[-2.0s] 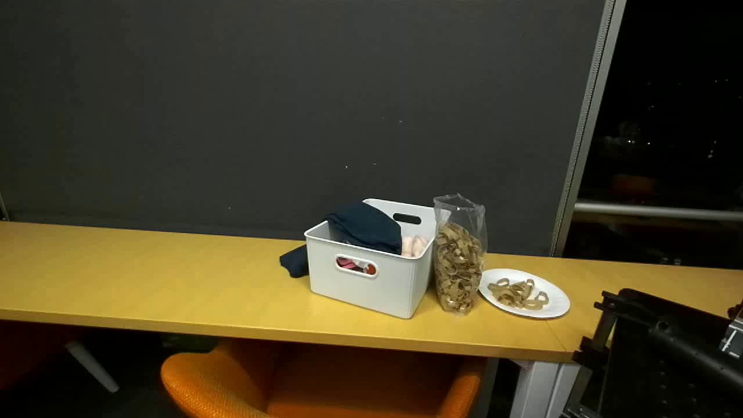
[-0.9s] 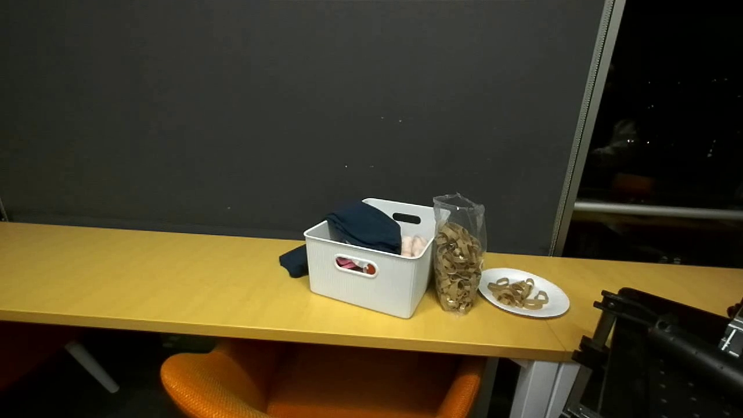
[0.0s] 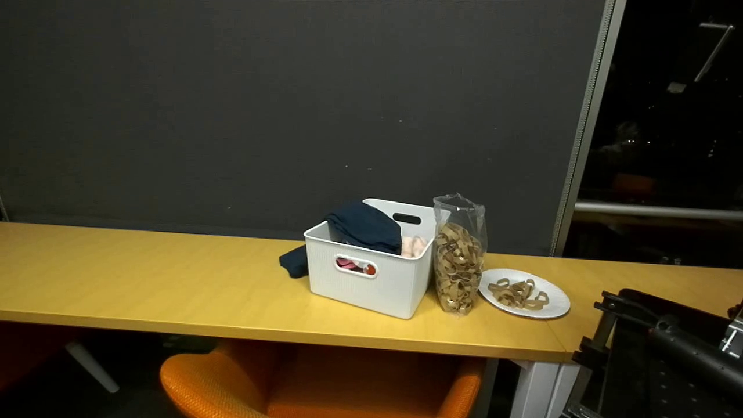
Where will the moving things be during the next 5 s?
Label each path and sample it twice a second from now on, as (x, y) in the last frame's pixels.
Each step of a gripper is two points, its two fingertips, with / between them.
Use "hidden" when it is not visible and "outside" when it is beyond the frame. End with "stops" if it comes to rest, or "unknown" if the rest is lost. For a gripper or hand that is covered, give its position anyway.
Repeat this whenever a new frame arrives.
gripper: (674, 99)/(665, 109) (661, 99)/(650, 109) (604, 100)/(588, 110) (582, 142)/(565, 153) (568, 169)/(550, 181) (566, 199)/(545, 211) (559, 225)/(539, 237) (552, 254)/(533, 267) (537, 268)/(518, 281) (526, 279)/(508, 291) (523, 286)/(506, 298)

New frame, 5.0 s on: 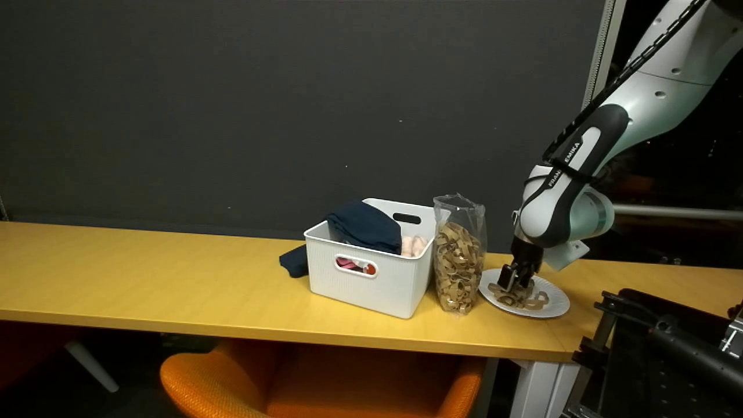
clump of tan rubber bands: (519, 291) (517, 291) (520, 282) (526, 233) (501, 171) (467, 160) (466, 189) (467, 203) (467, 215) (465, 230) (464, 237)
gripper: (523, 286)/(506, 298) (517, 290)/(510, 295) (515, 279)/(514, 280) (521, 230)/(519, 231) (495, 163)/(493, 164) (460, 155)/(458, 156) (457, 186)/(456, 187) (460, 199)/(458, 199) (468, 197)/(460, 202) (476, 165)/(458, 174) (509, 151)/(490, 160)

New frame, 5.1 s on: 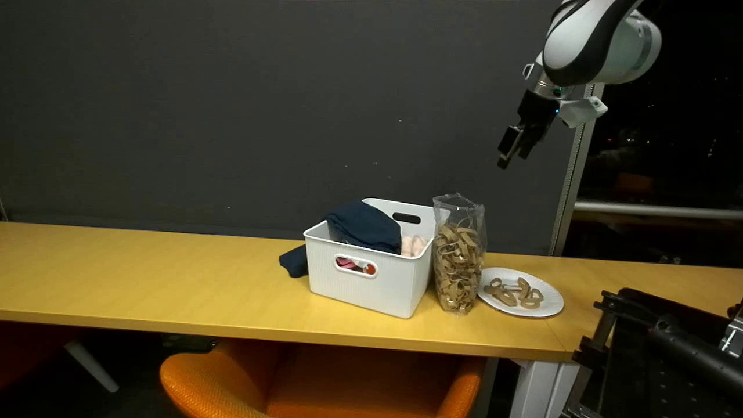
clump of tan rubber bands: (502, 295) (502, 295) (502, 295) (502, 295) (502, 295) (502, 295) (502, 295) (504, 295) (503, 289) (494, 279) (492, 226)
gripper: (522, 158)/(503, 168) (566, 186)/(546, 197) (577, 200)/(558, 213) (565, 231)/(547, 246) (538, 247)/(522, 263) (522, 269)/(507, 286) (513, 278)/(500, 296) (509, 284)/(499, 298) (503, 289)/(501, 292) (492, 280)/(492, 281) (498, 240)/(497, 241)

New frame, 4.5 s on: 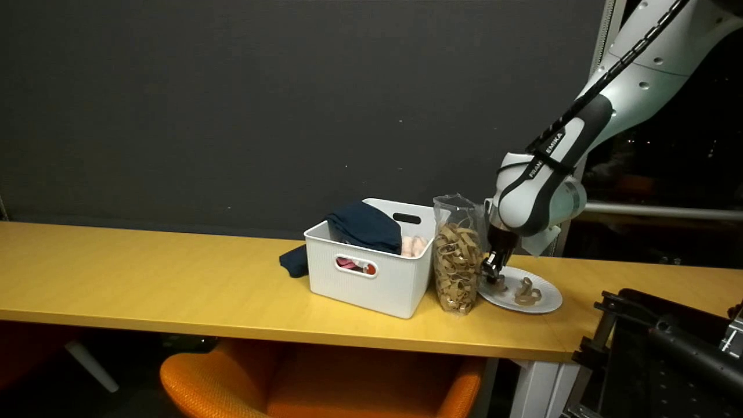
clump of tan rubber bands: (495, 282) (492, 230) (489, 178) (466, 172) (451, 177) (466, 190) (467, 208) (463, 235) stops
gripper: (493, 281)/(492, 282) (497, 244)/(496, 245) (493, 179)/(492, 180) (458, 163)/(457, 164) (449, 175)/(447, 175) (467, 194)/(466, 195) (468, 193)/(463, 195) (479, 177)/(465, 184) (541, 165)/(524, 174) (588, 197)/(570, 210) (570, 236)/(550, 251)

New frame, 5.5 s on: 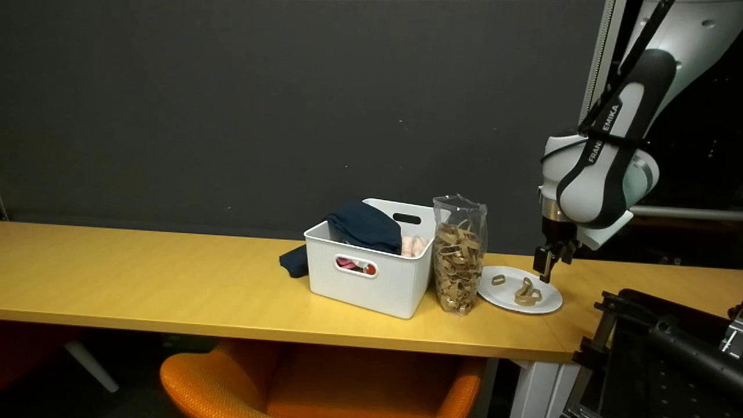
tan rubber band: (521, 291) (521, 291) (521, 291) (521, 291) (521, 291) (521, 291) (522, 290) (522, 289) (518, 283) (506, 272) (500, 271)
gripper: (566, 262)/(546, 280) (542, 271)/(525, 289) (535, 275)/(519, 291) (540, 279)/(525, 295) (534, 280)/(519, 295) (534, 281)/(519, 296) (536, 282)/(521, 297) (532, 289)/(524, 297) (524, 290)/(524, 291) (511, 268)/(510, 268) (510, 269)/(507, 271)

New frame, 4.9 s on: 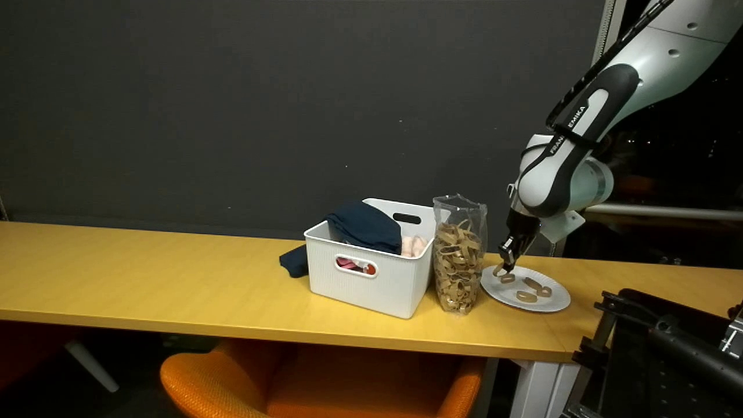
gripper: (510, 269)/(508, 270) (533, 266)/(522, 275) (559, 272)/(543, 285) (545, 273)/(530, 286) (542, 280)/(527, 293) (536, 288)/(527, 296) (527, 288)/(526, 289) (516, 286)/(516, 286) (527, 276)/(527, 276) (542, 283)/(538, 286) (547, 287)/(540, 292)

